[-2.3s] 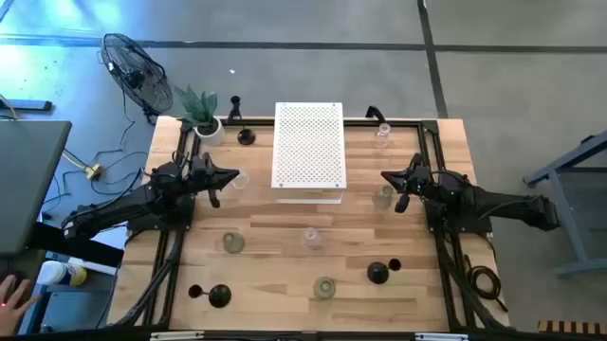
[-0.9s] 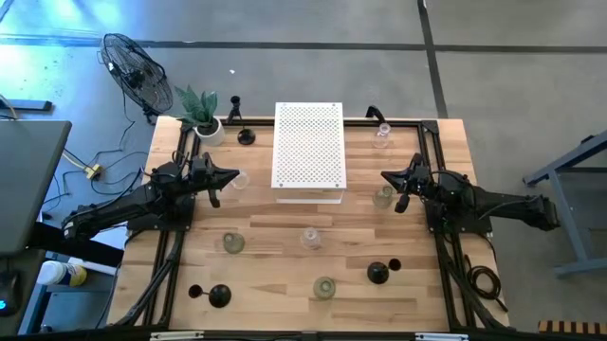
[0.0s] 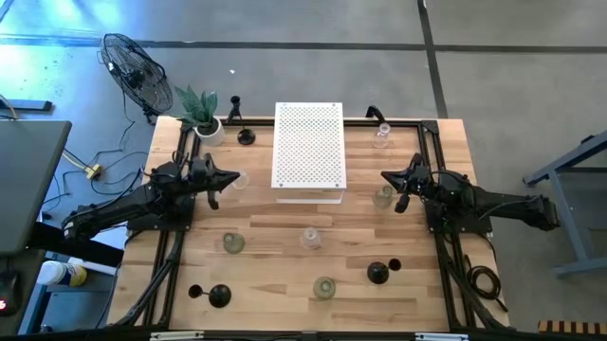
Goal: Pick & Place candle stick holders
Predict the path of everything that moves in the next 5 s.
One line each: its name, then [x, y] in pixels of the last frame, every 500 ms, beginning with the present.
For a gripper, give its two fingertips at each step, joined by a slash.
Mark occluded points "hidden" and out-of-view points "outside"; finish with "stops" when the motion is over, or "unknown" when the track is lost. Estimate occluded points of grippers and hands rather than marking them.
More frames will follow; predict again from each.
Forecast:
green glass candle holder: [383, 197] [383, 197] [383, 197] [383, 197] hidden hidden hidden hidden hidden [356, 145] [317, 109]
robot's right gripper: [381, 173]/[381, 173] [383, 168]/[383, 168] [392, 155]/[392, 155] [387, 178]/[387, 178] [389, 194]/[394, 190] [384, 192]/[399, 182] [381, 195]/[396, 186] [380, 196]/[388, 190] [376, 191]/[383, 185] [357, 141]/[363, 132] [318, 107]/[324, 99]

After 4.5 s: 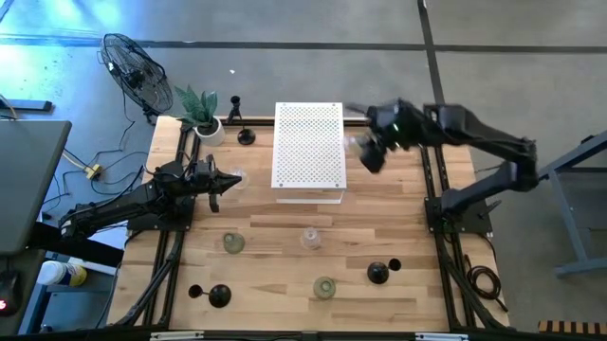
green glass candle holder: [356, 145] [317, 109] [312, 111] [308, 107] [310, 109] [309, 109] [312, 110] stops
robot's right gripper: [357, 141]/[363, 132] [318, 107]/[324, 99] [314, 106]/[319, 98] [311, 105]/[315, 96] [311, 106]/[315, 98] [310, 106]/[313, 97] [310, 107]/[315, 96] [314, 97]/[319, 83] [341, 101]/[342, 98] [365, 138]/[365, 137] [370, 155]/[370, 155]

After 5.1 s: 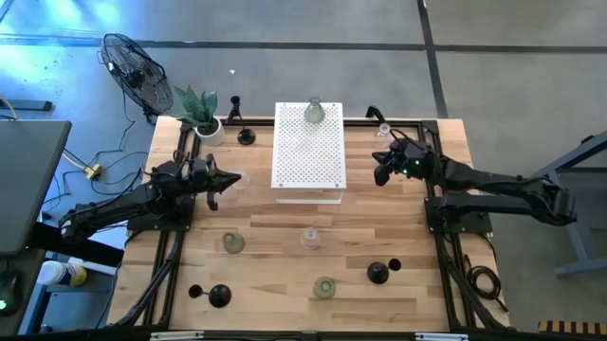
clear glass candle holder: [239, 179] [239, 179] [239, 179] [239, 179] [239, 179] [239, 179] [239, 179] [240, 179] [240, 153] [270, 125] [283, 111]
robot's left gripper: [241, 177]/[241, 177] [241, 175]/[241, 176] [235, 169]/[242, 178] [232, 163]/[244, 178] [230, 161]/[242, 177] [232, 163]/[242, 176] [235, 168]/[242, 179] [237, 170]/[242, 178] [242, 152]/[247, 161] [268, 116]/[273, 125] [279, 101]/[285, 108]

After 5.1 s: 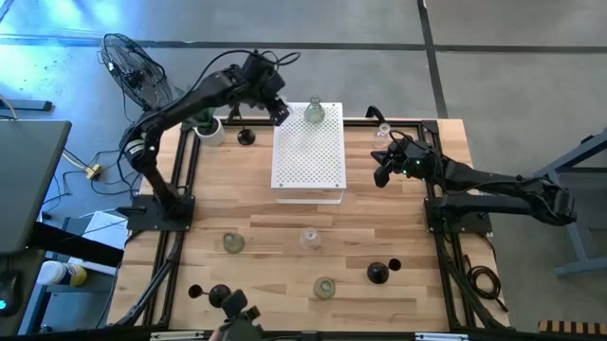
robot's left gripper: [280, 100]/[286, 107] [282, 97]/[287, 104] [282, 97]/[287, 104] [280, 95]/[288, 105] [283, 94]/[291, 104] [284, 86]/[289, 95] [276, 129]/[276, 130] [244, 133]/[244, 133] [237, 117]/[247, 122] [236, 111]/[248, 116] [239, 109]/[245, 112]

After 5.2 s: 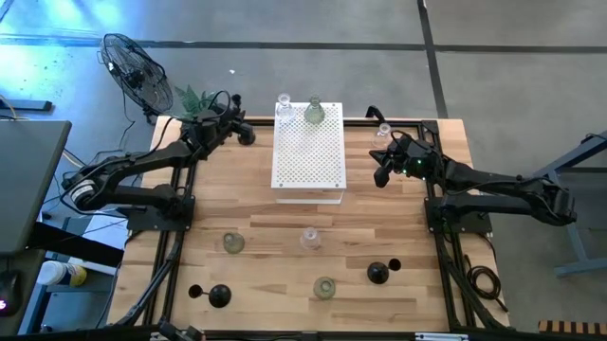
black metal candlestick holder: [243, 121] [243, 122] [243, 122] [243, 122] [244, 122] [245, 123] [246, 123] [244, 121] [245, 123] [292, 131] [308, 123]
robot's left gripper: [240, 110]/[244, 111] [237, 107]/[241, 109] [236, 121]/[244, 124] [234, 121]/[247, 126] [233, 112]/[246, 117] [243, 108]/[254, 114] [247, 110]/[248, 110] [245, 109]/[246, 109] [245, 107]/[245, 108] [301, 118]/[301, 118] [317, 112]/[317, 113]

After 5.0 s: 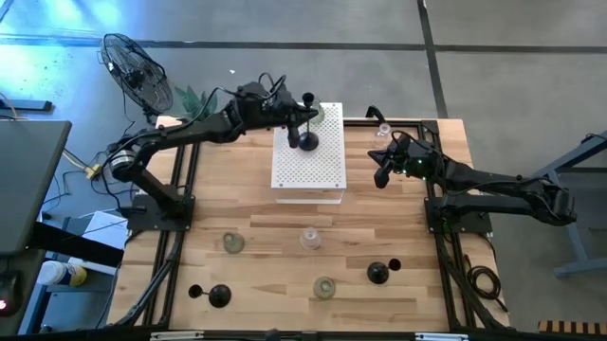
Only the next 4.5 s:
robot's left gripper: [317, 112]/[317, 113] [316, 109]/[318, 114] [290, 108]/[292, 120] [280, 144]/[280, 147] [269, 157]/[269, 157] [265, 162]/[265, 162] stops
robot's right gripper: [368, 153]/[368, 153] [368, 153]/[368, 153] [367, 152]/[367, 152] [344, 149]/[344, 149] [339, 147]/[339, 147] [328, 144]/[333, 137] [319, 143]/[327, 133] [316, 134]/[327, 122] [304, 120]/[315, 108] [300, 118]/[302, 114]

